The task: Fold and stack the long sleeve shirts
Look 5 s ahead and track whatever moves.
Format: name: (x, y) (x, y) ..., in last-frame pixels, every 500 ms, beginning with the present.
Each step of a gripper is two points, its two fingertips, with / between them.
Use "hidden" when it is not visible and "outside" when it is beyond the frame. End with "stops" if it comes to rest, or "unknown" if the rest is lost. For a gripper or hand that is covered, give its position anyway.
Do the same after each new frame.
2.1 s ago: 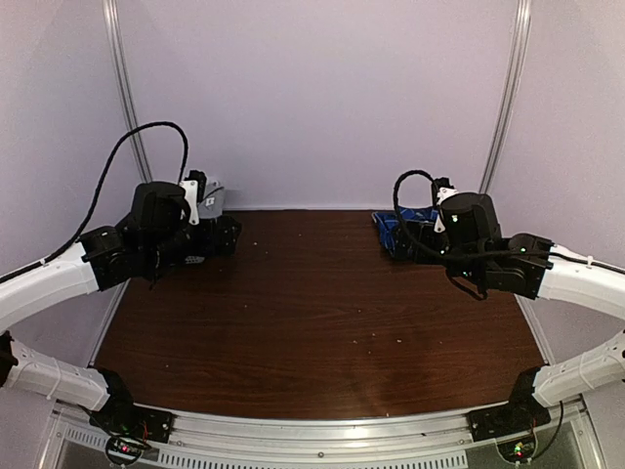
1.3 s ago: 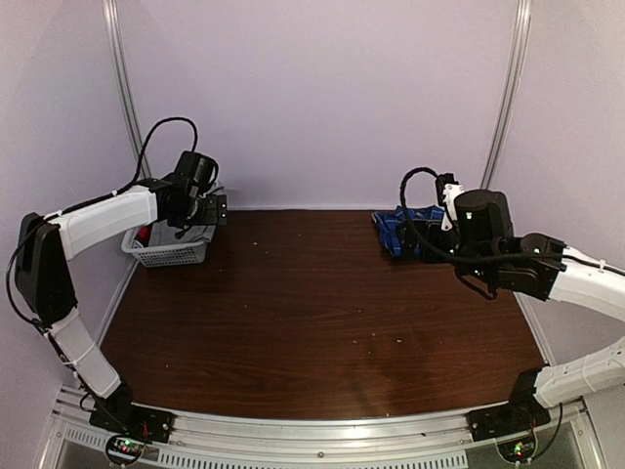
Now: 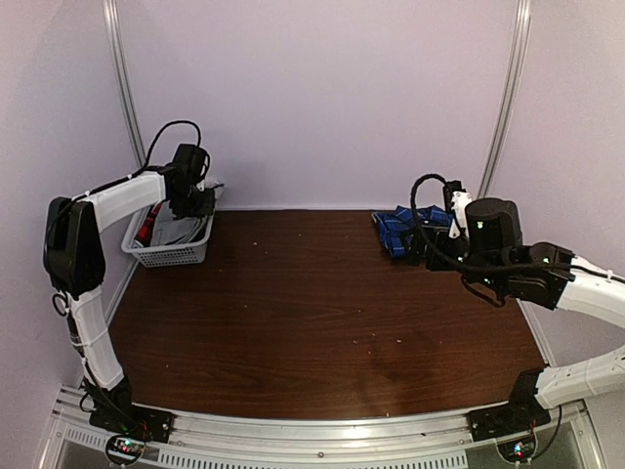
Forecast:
gray long sleeve shirt: (186, 216) (253, 176) (300, 290) (311, 315) (311, 315) (311, 315) (311, 314) (319, 312) (319, 313) (320, 313) (323, 319)
robot's left gripper: (202, 210)/(203, 210) (249, 145)/(250, 145) (264, 267)/(281, 268) (249, 283)/(267, 283) (245, 295)/(261, 291) (258, 297)/(264, 296) (269, 286)/(269, 286) (246, 291)/(262, 287) (259, 302)/(270, 297) (268, 295)/(268, 295) (279, 298)/(279, 298)
robot's right gripper: (401, 235)/(440, 237) (399, 232)/(439, 233) (396, 230)/(436, 231) (365, 267)/(403, 260) (346, 273)/(377, 270) (344, 280)/(365, 280) (348, 275)/(351, 275) (351, 268)/(352, 268) (351, 272)/(352, 272) (351, 272)/(351, 272) (367, 283)/(367, 283)

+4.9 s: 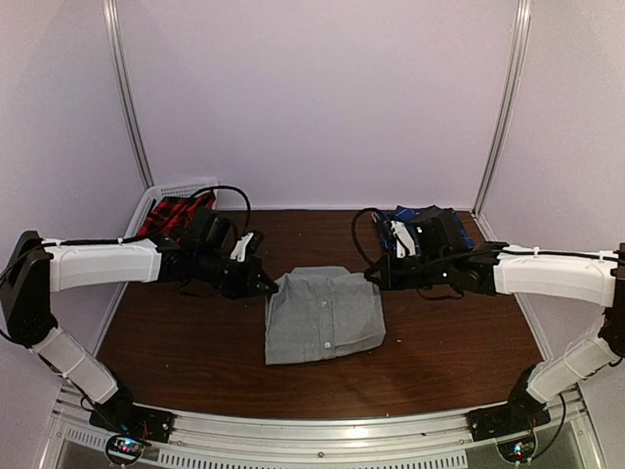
gray long sleeve shirt: (323, 316) (323, 344) (324, 350) (324, 351) (324, 349) (324, 343) (316, 311) (321, 287) stops
robot's left gripper: (277, 291)/(277, 291) (264, 402)/(265, 402) (243, 349)/(257, 348) (257, 309)/(272, 308) (273, 298)/(283, 298) (283, 290)/(283, 290) (286, 251)/(286, 251) (283, 230)/(292, 230) (263, 232)/(286, 230) (247, 262)/(270, 260) (246, 296)/(267, 295)
robot's right gripper: (365, 276)/(365, 276) (385, 379)/(388, 378) (384, 341)/(407, 339) (364, 301)/(384, 303) (349, 297)/(365, 298) (348, 292)/(348, 292) (355, 257)/(355, 257) (351, 222)/(365, 224) (351, 218)/(374, 222) (349, 253)/(374, 255) (347, 278)/(372, 279)

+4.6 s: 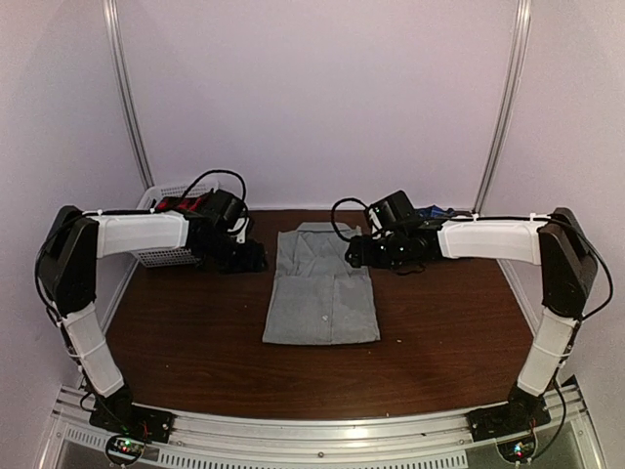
gray long sleeve shirt: (321, 287) (321, 287) (321, 287) (321, 287) (321, 287) (321, 288) (322, 293) (321, 313) (320, 333) stops
robot's left gripper: (246, 270)/(268, 268) (247, 299)/(268, 298) (254, 304)/(273, 302) (270, 285)/(288, 283) (284, 281)/(284, 281) (281, 278)/(281, 278) (260, 276)/(276, 275) (268, 305)/(284, 306) (255, 359)/(270, 363) (280, 349)/(295, 351) (274, 374)/(288, 376)
robot's right gripper: (347, 256)/(372, 258) (348, 281)/(373, 282) (355, 292)/(378, 293) (359, 290)/(381, 292) (358, 281)/(370, 282) (362, 278)/(362, 278) (348, 317)/(348, 317) (360, 389)/(360, 389) (364, 389)/(380, 381) (352, 380)/(365, 375) (358, 407)/(371, 401)

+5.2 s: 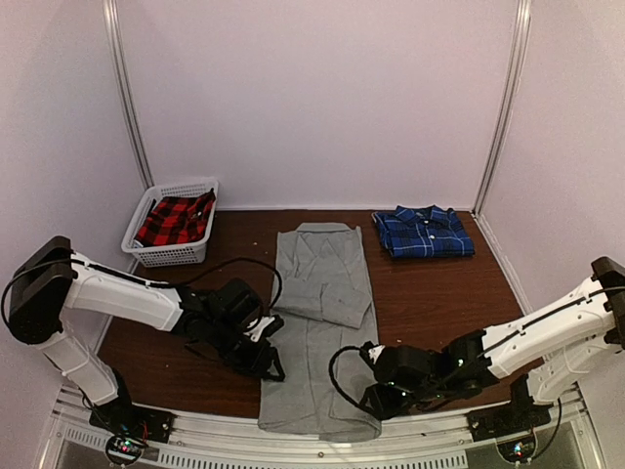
robot's left gripper: (269, 377)/(283, 378) (278, 297)/(297, 298) (270, 285)/(290, 285) (284, 288)/(293, 288) (290, 287)/(290, 287) stops
robot's right gripper: (361, 406)/(375, 400) (374, 318)/(393, 319) (360, 300)/(379, 301) (359, 305)/(378, 306) (350, 310)/(369, 310) (347, 311)/(365, 312) (343, 302)/(354, 303) (336, 299)/(352, 301) (336, 294)/(359, 296) (333, 301)/(348, 301) (338, 293)/(342, 293)

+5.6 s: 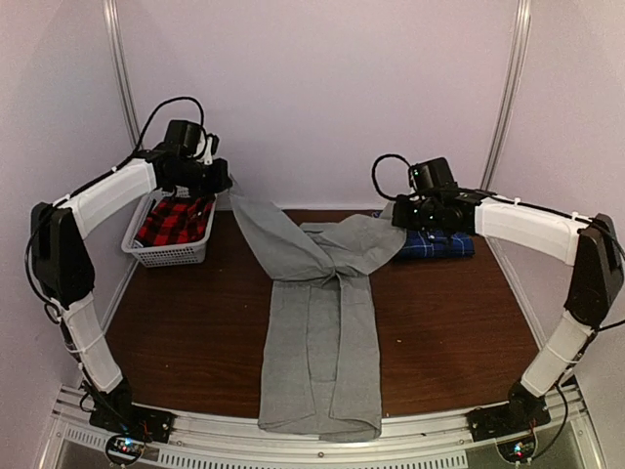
gray long sleeve shirt: (319, 316) (322, 303) (327, 307) (327, 309) (327, 309) (327, 315) (327, 319) (327, 323) (327, 326) stops
robot's left gripper: (231, 186)/(231, 186) (161, 131)/(161, 131) (154, 132)/(154, 132) (162, 132)/(162, 132) (164, 121)/(164, 121) (193, 145)/(193, 145) (239, 240)/(239, 240) (262, 275)/(262, 275) (249, 291)/(249, 291) stops
robot's right gripper: (398, 215)/(399, 215) (497, 179)/(497, 179) (515, 171)/(515, 172) (508, 176)/(508, 176) (506, 177)/(508, 179) (485, 195)/(489, 197) (463, 242)/(475, 246) (398, 262)/(415, 265) (375, 297)/(392, 300) (386, 292)/(403, 295) (392, 298)/(410, 300)

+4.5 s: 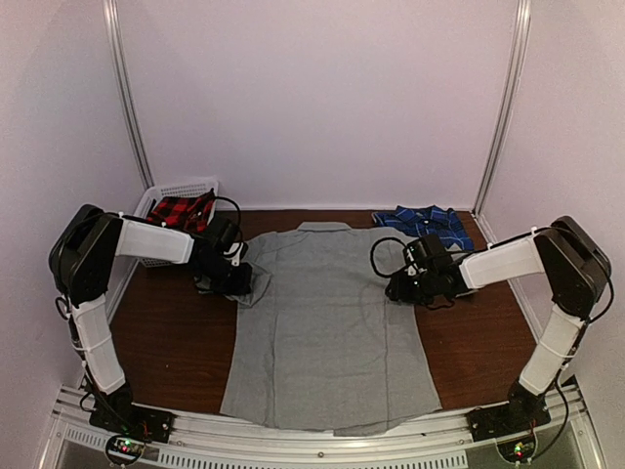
robot's left gripper: (248, 291)/(248, 291) (247, 293)/(247, 293) (240, 270)/(240, 270) (215, 277)/(227, 277) (203, 266)/(232, 264) (214, 257)/(243, 253) (267, 266)/(292, 260) (305, 285)/(328, 278) (301, 284)/(324, 279) (309, 240)/(327, 258) (329, 242)/(335, 272)
robot's right gripper: (387, 292)/(404, 295) (393, 298)/(410, 300) (384, 291)/(406, 293) (420, 265)/(448, 270) (465, 264)/(488, 272) (463, 267)/(467, 268) (424, 253)/(424, 253) (349, 275)/(349, 275) (339, 286)/(339, 286) (353, 263)/(353, 263) (355, 274)/(355, 274)

